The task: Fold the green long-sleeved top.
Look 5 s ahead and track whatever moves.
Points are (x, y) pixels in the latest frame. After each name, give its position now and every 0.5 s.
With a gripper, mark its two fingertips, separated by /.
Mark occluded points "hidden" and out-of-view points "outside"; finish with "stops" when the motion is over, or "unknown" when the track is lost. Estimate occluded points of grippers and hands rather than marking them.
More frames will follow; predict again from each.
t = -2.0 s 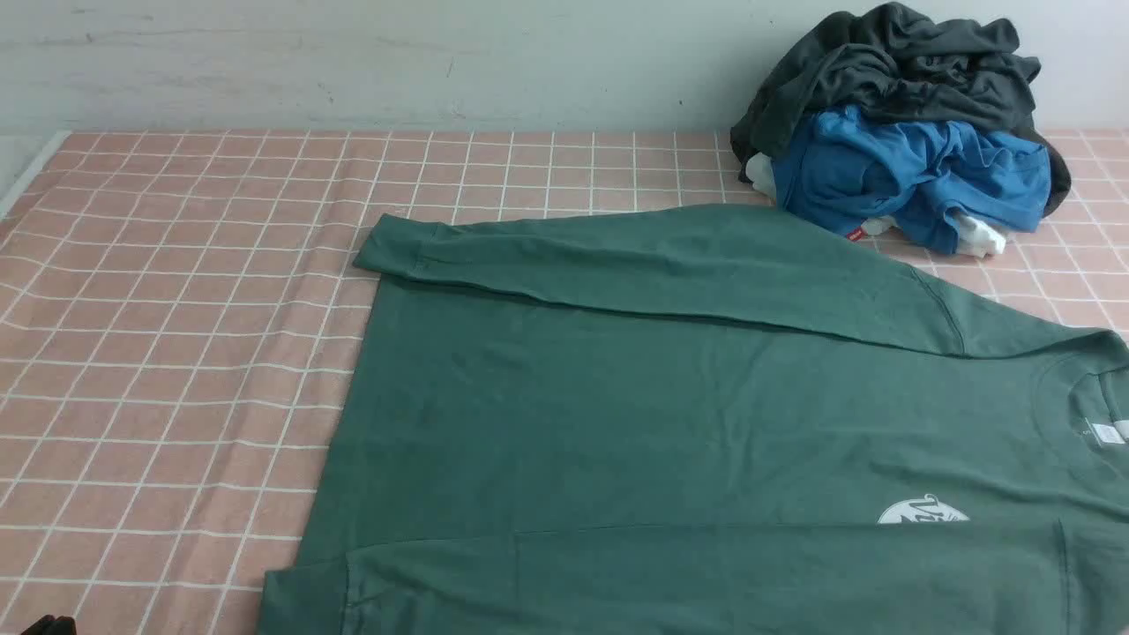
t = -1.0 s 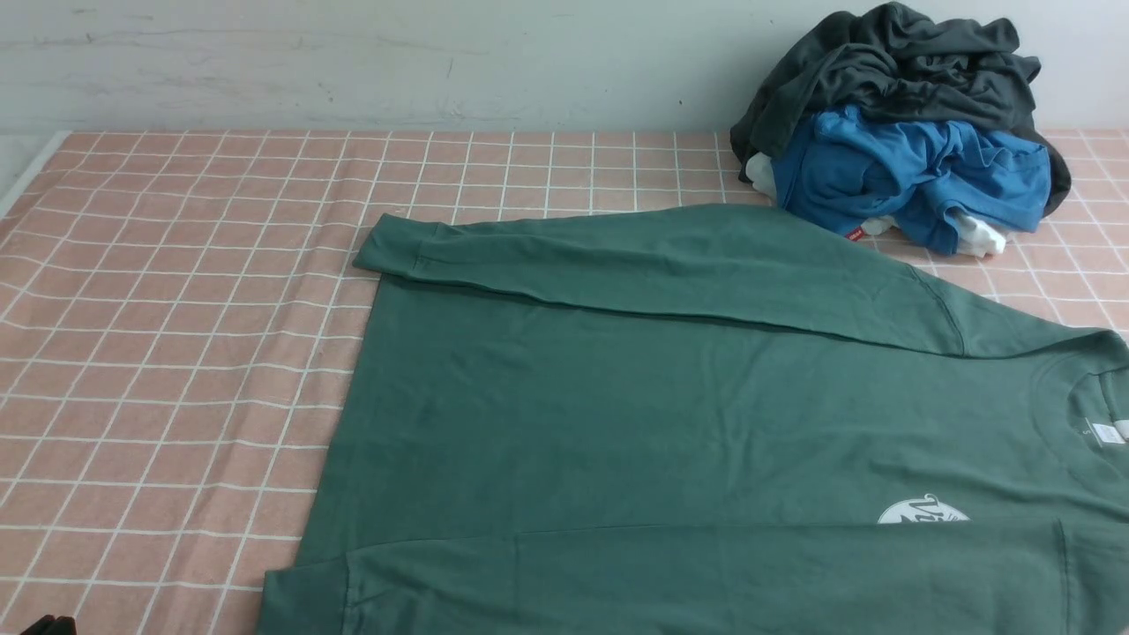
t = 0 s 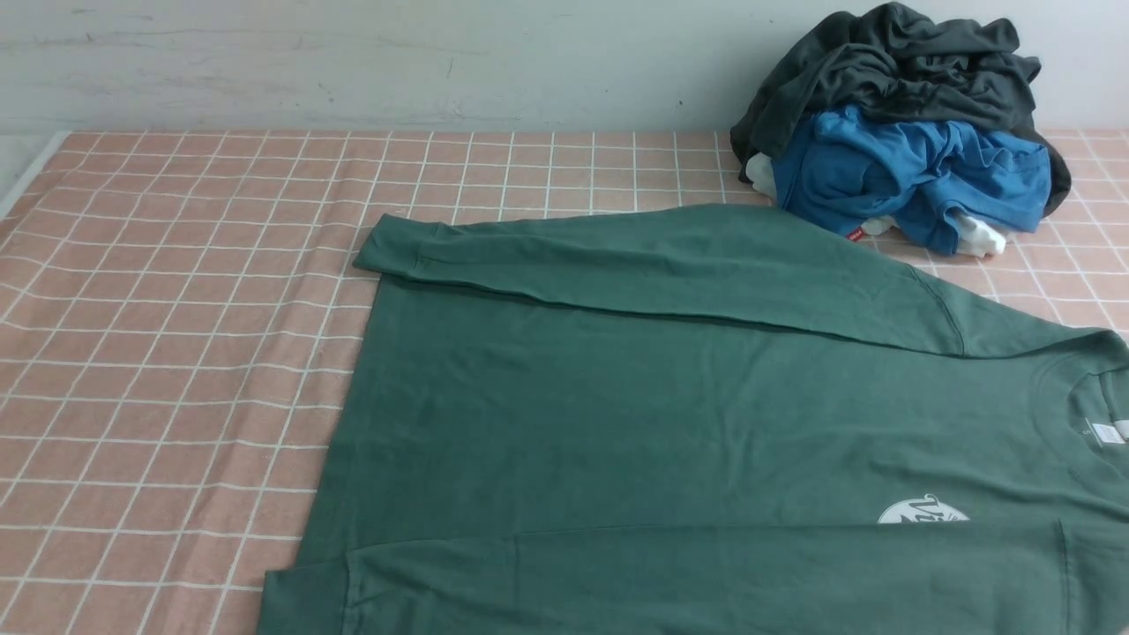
robot's left gripper: outside (260, 555)/(265, 556) (319, 556)/(361, 564) (348, 556)/(350, 556) (353, 385)/(356, 387) (360, 254)/(399, 269) (344, 250)/(382, 252) (362, 245)/(363, 245) (293, 343)/(294, 343) (252, 451)/(277, 460) outside
robot's right gripper: outside (1062, 565)/(1062, 565) (962, 541)/(962, 541) (957, 541)/(957, 541) (957, 541)/(957, 541) (956, 542)/(956, 542) (954, 528)/(954, 528) (954, 525)/(954, 525) (958, 529)/(958, 529) (960, 533)/(960, 533) (960, 558)/(960, 558)

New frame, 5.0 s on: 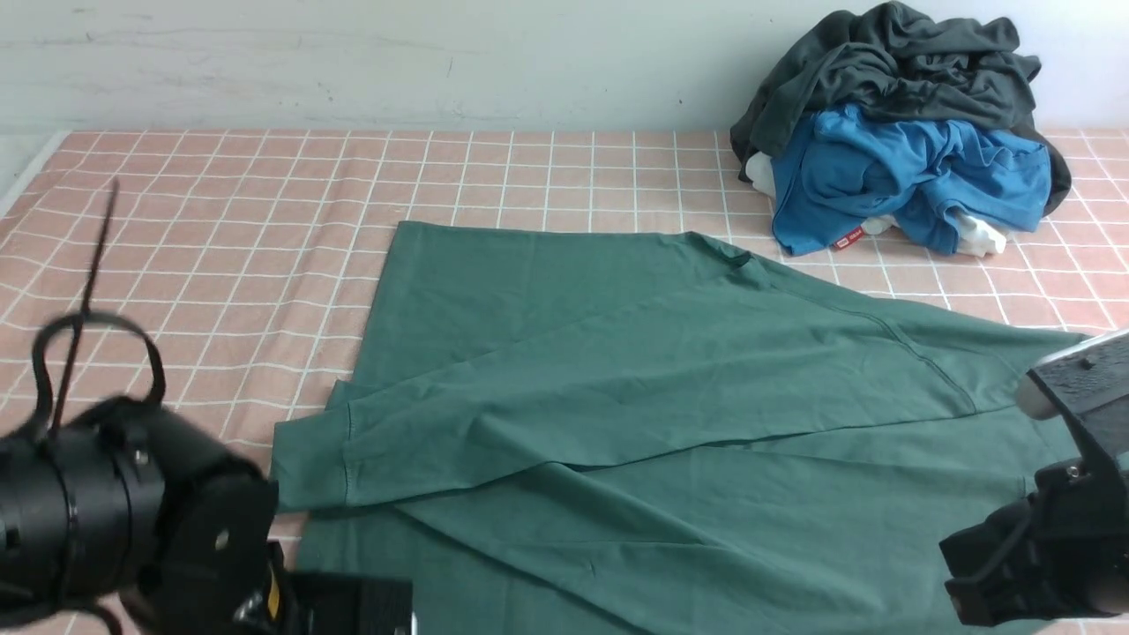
green long-sleeved top: (702, 453) (702, 453) (702, 453) (702, 453) (693, 408) (681, 352) (702, 340) stops
robot's left gripper: outside outside (296, 623)/(297, 623) outside outside (342, 260)/(342, 260) (426, 211)/(433, 213) (340, 153)/(380, 165) (352, 124)/(352, 124) (214, 316)/(214, 316) (143, 386)/(143, 386)
robot's right gripper: (960, 558)/(960, 558) (958, 559)/(958, 559) (1011, 620)/(1018, 602) outside/(1061, 586) (1052, 618)/(1051, 613) (1067, 362)/(1068, 360) (954, 285)/(958, 281) (886, 287)/(905, 278) (776, 239)/(776, 239) (761, 293)/(761, 292) (1005, 209)/(1013, 208)

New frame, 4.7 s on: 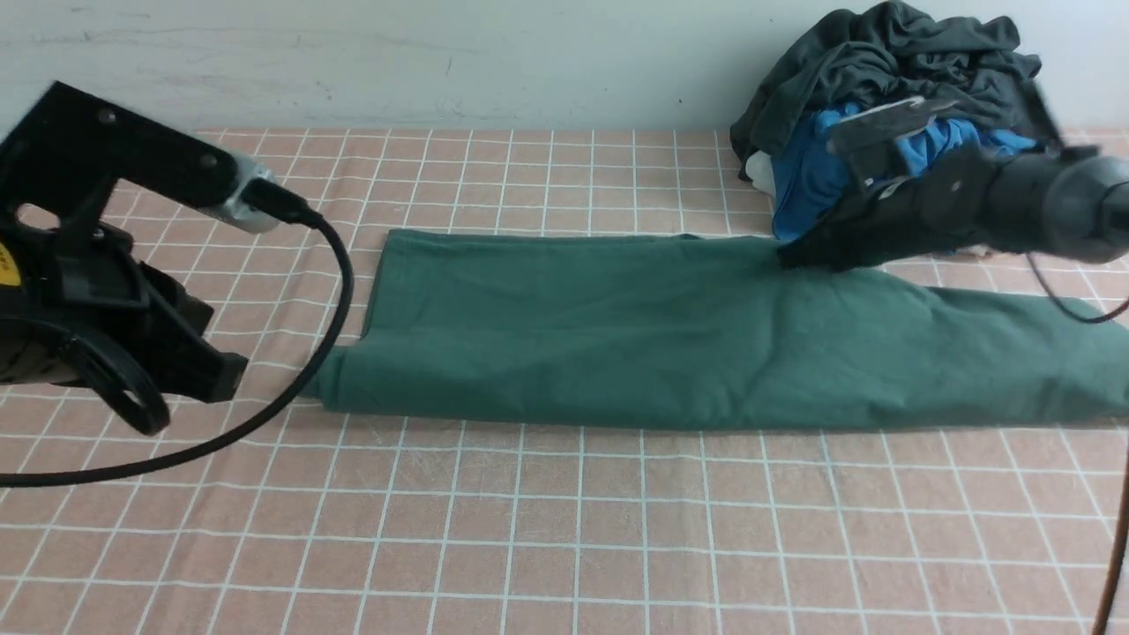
green long-sleeved top: (702, 339) (700, 339) (702, 338) (705, 327) (665, 331) (617, 346) (593, 349) (580, 352) stops
robot's left gripper: (197, 319)/(197, 319) (180, 448)/(180, 448) (200, 424)/(200, 424) (200, 415)/(200, 415) (204, 402)/(204, 402) (204, 416)/(204, 416) (217, 419)/(217, 419) (148, 374)/(148, 374) (132, 507)/(132, 507) (91, 498)/(91, 498) (91, 497)/(91, 497)
robot's right gripper: (810, 251)/(813, 251) (1114, 341)/outside (1092, 414)/outside outside (600, 196)/(604, 195) (432, 265)/(472, 246) (441, 384)/(444, 383) (418, 248)/(425, 243) (402, 331)/(429, 314) (423, 322)/(423, 322) (696, 380)/(696, 380)

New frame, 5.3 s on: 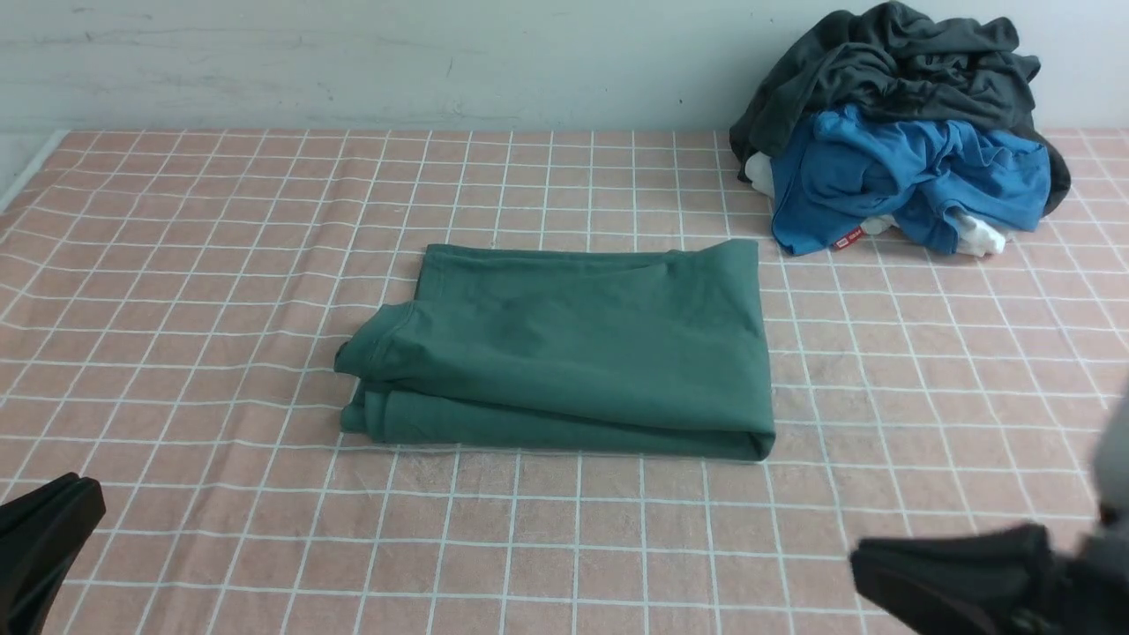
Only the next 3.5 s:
robot's left gripper: (91, 497)/(91, 497) (102, 504)/(102, 504) (106, 505)/(106, 505) (106, 505)/(106, 505) (77, 557)/(77, 557) outside stops
robot's right gripper: (843, 534)/(843, 533) (1077, 602)/(1077, 602) outside outside stops

